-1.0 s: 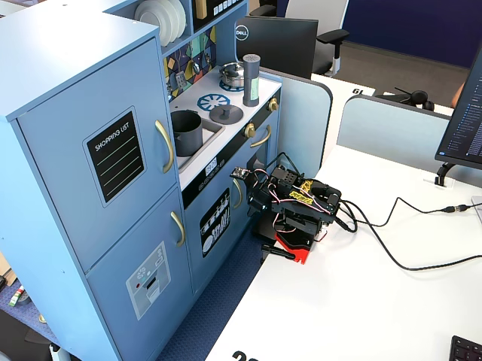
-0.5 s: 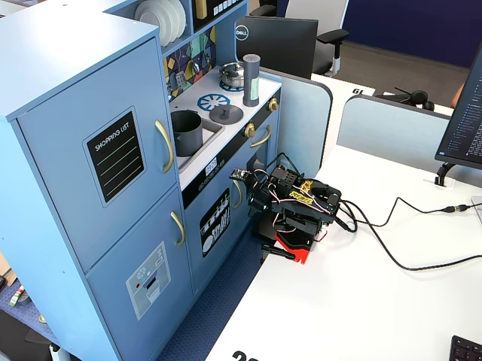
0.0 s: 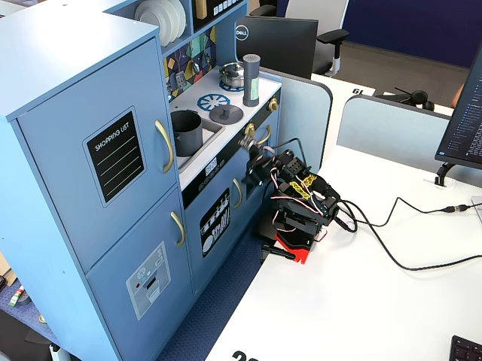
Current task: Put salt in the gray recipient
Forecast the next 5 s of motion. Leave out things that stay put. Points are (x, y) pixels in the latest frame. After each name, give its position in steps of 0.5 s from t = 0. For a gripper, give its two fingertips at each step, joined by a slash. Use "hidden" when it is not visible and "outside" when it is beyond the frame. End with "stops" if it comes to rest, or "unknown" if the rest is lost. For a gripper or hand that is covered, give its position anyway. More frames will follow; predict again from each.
gray salt shaker: (251, 80) (251, 80) (251, 80) (251, 80) (251, 80) (250, 79) (238, 72) (214, 75) (186, 88) (175, 89) (175, 91)
black robot gripper: (242, 181)/(247, 196) (259, 119)/(270, 121) (240, 96)/(264, 93) (236, 88)/(260, 86) (233, 81)/(256, 80) (235, 77)/(254, 77) (225, 68)/(243, 72) (203, 65)/(214, 76) (178, 69)/(180, 87) (170, 70)/(165, 88) (171, 76)/(164, 92)

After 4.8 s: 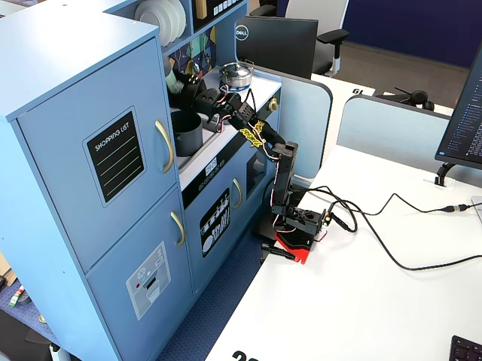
gray salt shaker: (174, 84) (176, 101) (176, 103) (175, 95) (197, 76) (229, 56) (247, 56) (249, 73) (249, 80) stops
black robot gripper: (172, 69)/(163, 86) (169, 85)/(165, 102) (168, 86)/(165, 104) (169, 78)/(164, 96) (190, 62)/(194, 80) (218, 49)/(232, 59) (235, 54)/(252, 55) (238, 71)/(254, 72) (237, 78)/(254, 79) (235, 82)/(255, 82) (233, 88)/(257, 85)

